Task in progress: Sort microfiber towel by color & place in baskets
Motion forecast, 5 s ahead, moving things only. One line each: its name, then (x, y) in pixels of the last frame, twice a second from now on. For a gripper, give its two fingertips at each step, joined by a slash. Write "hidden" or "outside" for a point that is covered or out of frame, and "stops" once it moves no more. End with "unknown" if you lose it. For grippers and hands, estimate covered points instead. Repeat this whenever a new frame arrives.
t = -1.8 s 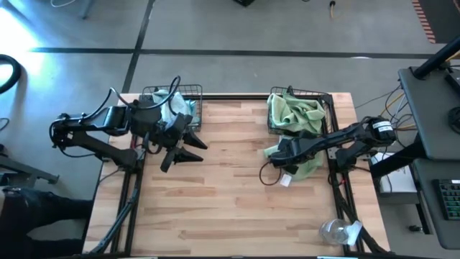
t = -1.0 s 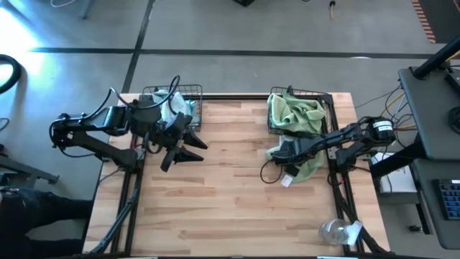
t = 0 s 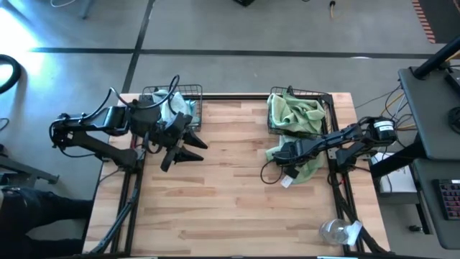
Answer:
green microfiber towel: (296, 159) (281, 149) (266, 139) (270, 122) (280, 112) (285, 110) (288, 110) (291, 110) (292, 112) stops
robot's left gripper: (207, 148)/(204, 159) (207, 148)/(204, 159) (205, 150)/(202, 161) (205, 150)/(201, 161) (211, 154)/(208, 165) (209, 155)/(206, 165) (208, 155)/(206, 165) (208, 155)/(205, 166) (207, 155)/(205, 166) (206, 156)/(203, 166) (195, 151)/(191, 162)
robot's right gripper: (297, 157)/(297, 157) (282, 153)/(282, 153) (265, 130)/(265, 130) (277, 103)/(277, 103) (297, 85)/(297, 85) (314, 68)/(314, 68) (320, 76)/(320, 76) (314, 95)/(316, 93) (309, 110)/(314, 106) (287, 119)/(291, 116) (266, 123)/(269, 120)

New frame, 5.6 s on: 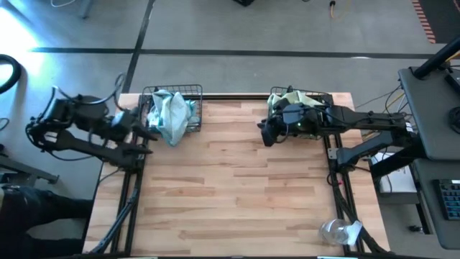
robot's left gripper: (158, 141)/(154, 152) (137, 137)/(131, 146) (125, 149)/(114, 160) (124, 154)/(113, 164) (131, 157)/(121, 167) (151, 162)/(143, 172) (166, 164)/(158, 174) (167, 165)/(160, 175) (168, 166)/(161, 176) (170, 168)/(163, 177) (173, 169)/(167, 179)
robot's right gripper: (257, 125)/(260, 122) (256, 132)/(259, 129) (253, 152)/(254, 147) (257, 153)/(258, 148) (264, 152)/(264, 148) (273, 154)/(272, 150) (273, 158)/(273, 154) (278, 156)/(277, 152) (281, 158)/(280, 154) stops

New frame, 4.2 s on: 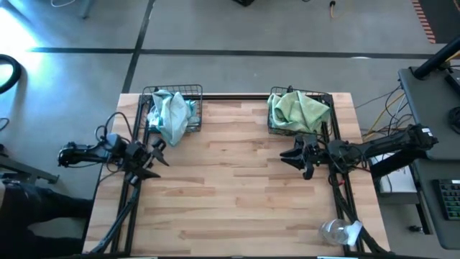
robot's right gripper: (281, 158)/(280, 155) (281, 159)/(280, 155) (280, 161)/(280, 157) (281, 161)/(280, 157) (283, 159)/(282, 155) (295, 152)/(293, 148) (297, 151)/(295, 148) (293, 156)/(292, 152) stops

